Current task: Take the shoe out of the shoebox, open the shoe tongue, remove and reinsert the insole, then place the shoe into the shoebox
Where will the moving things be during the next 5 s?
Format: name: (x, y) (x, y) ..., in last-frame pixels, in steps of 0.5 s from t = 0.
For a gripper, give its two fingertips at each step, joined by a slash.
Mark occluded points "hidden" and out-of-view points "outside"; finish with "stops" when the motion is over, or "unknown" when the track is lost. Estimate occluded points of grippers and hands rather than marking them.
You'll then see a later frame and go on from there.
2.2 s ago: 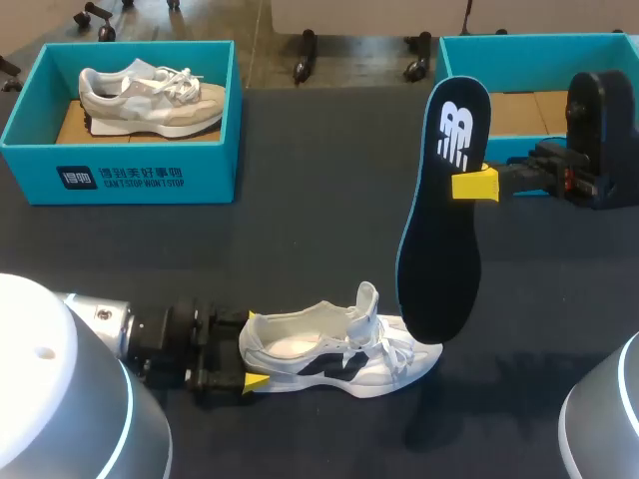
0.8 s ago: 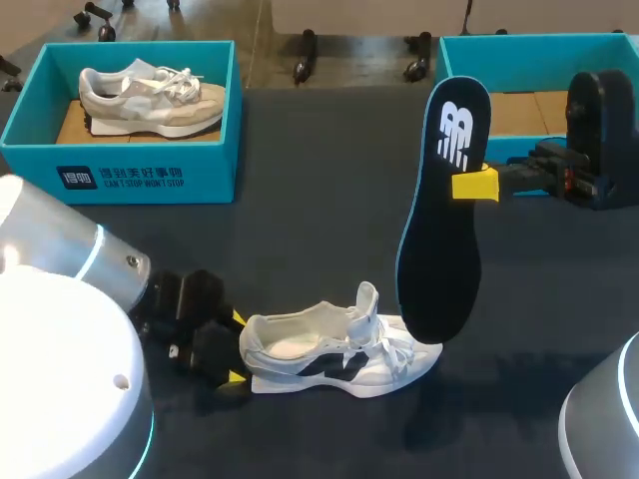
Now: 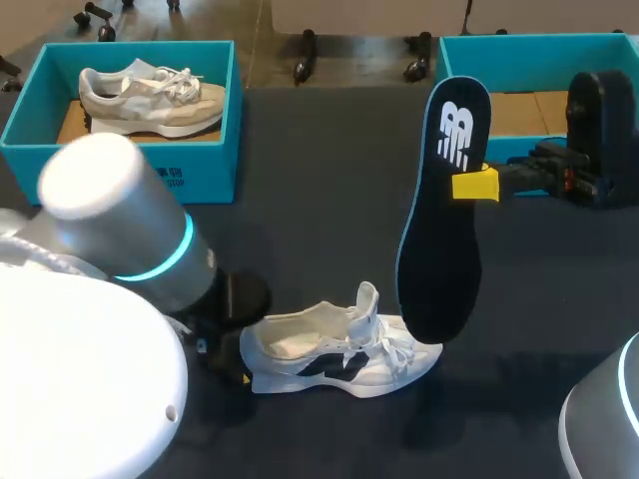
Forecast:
white sneaker with black side patch: (339, 349) (339, 349) (339, 349) (339, 349) (339, 349) (339, 349) (339, 348) (339, 346) (341, 349) (313, 350) (298, 359)
robot's left gripper: (240, 328)/(243, 378) (246, 322)/(243, 374) (252, 321)/(248, 374) (263, 287)/(258, 341) (287, 276)/(284, 329) (309, 290)/(306, 340) (319, 304)/(318, 340) (319, 319)/(319, 322) (323, 321)/(322, 323) (306, 311)/(304, 313) (293, 309)/(291, 311)

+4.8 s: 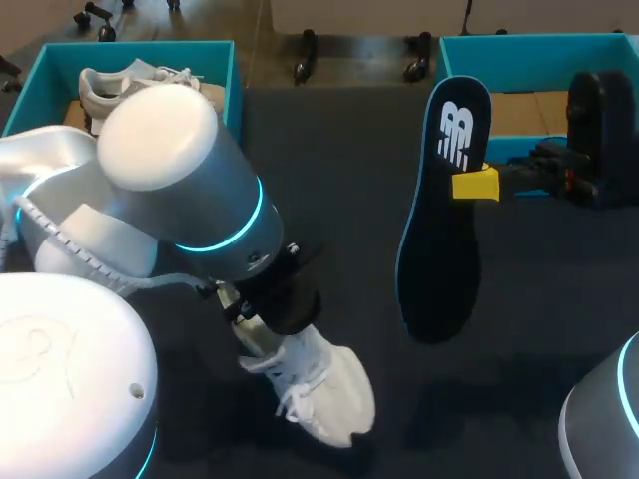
white sneaker with black side patch: (299, 356) (298, 362) (292, 366) (318, 361) (326, 364) (330, 365) (332, 362) (326, 358) (314, 358) (312, 363) (315, 368)
robot's left gripper: (297, 311)/(295, 313) (299, 315)/(297, 316) (311, 330)/(308, 330) (330, 329)/(328, 330) (344, 331)/(341, 331) (351, 333)/(348, 333) (357, 325)/(354, 325) (346, 330)/(343, 330) (337, 327)/(334, 327) (333, 340)/(330, 339) (334, 343)/(331, 343)

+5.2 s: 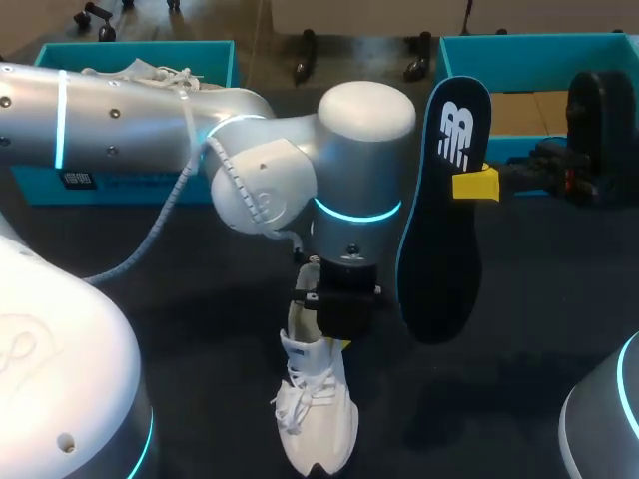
black and blue insole: (444, 212) (444, 212) (444, 212) (444, 212) (444, 212) (444, 212) (444, 212) (442, 207) (429, 183) (416, 159) (399, 134)
robot's left gripper: (338, 345)/(335, 345) (356, 346)/(331, 344) (384, 311)/(326, 318) (361, 252)/(305, 273) (330, 214)/(279, 236) (301, 173)/(270, 204) (274, 132)/(272, 173) (276, 111)/(277, 164) (280, 101)/(280, 155) stops
robot's right gripper: (453, 189)/(452, 188) (453, 189)/(452, 188) (453, 189)/(452, 188) (453, 189)/(452, 188) (452, 189)/(452, 188) (453, 189)/(452, 188) (453, 189)/(452, 188) (453, 189)/(452, 188) (447, 169)/(447, 169) (417, 120)/(417, 121) (398, 95)/(398, 96)

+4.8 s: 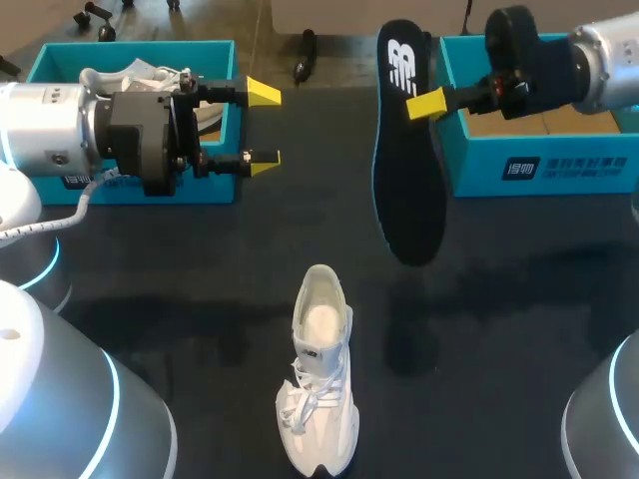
black and blue insole: (408, 145) (386, 118) (373, 106) (355, 107) (350, 107) (344, 108) (337, 108) (334, 109) (334, 109) (326, 115) (312, 125)
robot's left gripper: (280, 100)/(279, 155) (280, 100)/(279, 155) (280, 101)/(280, 155) (295, 90)/(294, 142) (302, 85)/(301, 138) (309, 83)/(309, 136) (314, 82)/(313, 128) (326, 80)/(326, 122) (327, 89)/(327, 112) (331, 102)/(330, 106) (324, 101)/(324, 105)
robot's right gripper: (408, 112)/(407, 112) (376, 73)/(376, 73) (372, 65)/(372, 66) (345, 71)/(345, 72) (342, 65)/(342, 66) (331, 67)/(331, 68) (331, 68)/(331, 69) (331, 68)/(331, 70) (331, 69)/(331, 70) (331, 68)/(332, 70) (334, 53)/(338, 84)

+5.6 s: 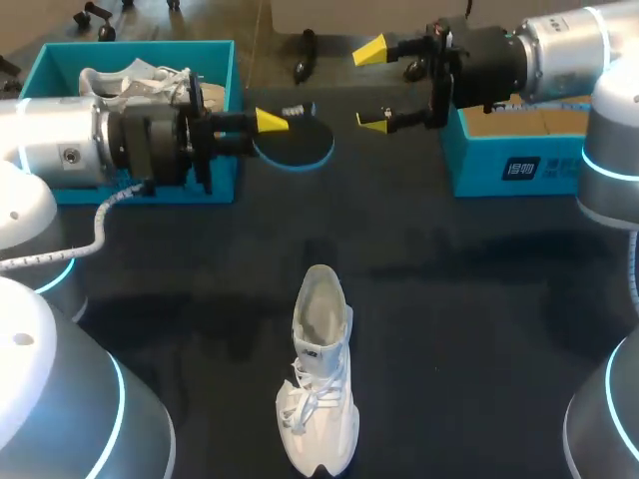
black and blue insole: (295, 137) (285, 125) (278, 114) (277, 108) (275, 101) (279, 99) (282, 117) (288, 143) (293, 152) (296, 158) (296, 161)
robot's left gripper: (288, 130)/(288, 135) (287, 129)/(287, 134) (271, 111)/(271, 116) (275, 112)/(275, 116) (271, 101)/(271, 102) (275, 95)/(276, 96) (276, 105)/(275, 103) (278, 122)/(278, 119) (284, 131)/(283, 128) (288, 133)/(287, 131) (287, 135)/(287, 133)
robot's right gripper: (354, 64)/(358, 116) (355, 65)/(358, 117) (355, 64)/(358, 117) (355, 64)/(358, 117) (355, 64)/(358, 117) (355, 64)/(358, 117) (355, 64)/(358, 117) (355, 64)/(358, 117) (355, 64)/(358, 117) (355, 64)/(358, 117) (359, 60)/(374, 108)

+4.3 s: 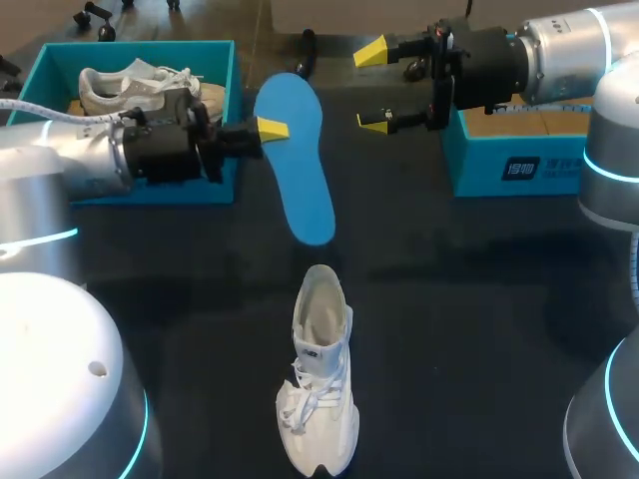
robot's right gripper: (355, 64)/(358, 117) (356, 67)/(364, 117) (354, 47)/(383, 93) (322, 50)/(376, 82) (285, 51)/(355, 63) (226, 65)/(304, 59) (223, 82)/(300, 63) (252, 80)/(330, 72) (276, 80)/(350, 90) (278, 65)/(342, 95) (275, 64)/(325, 107)

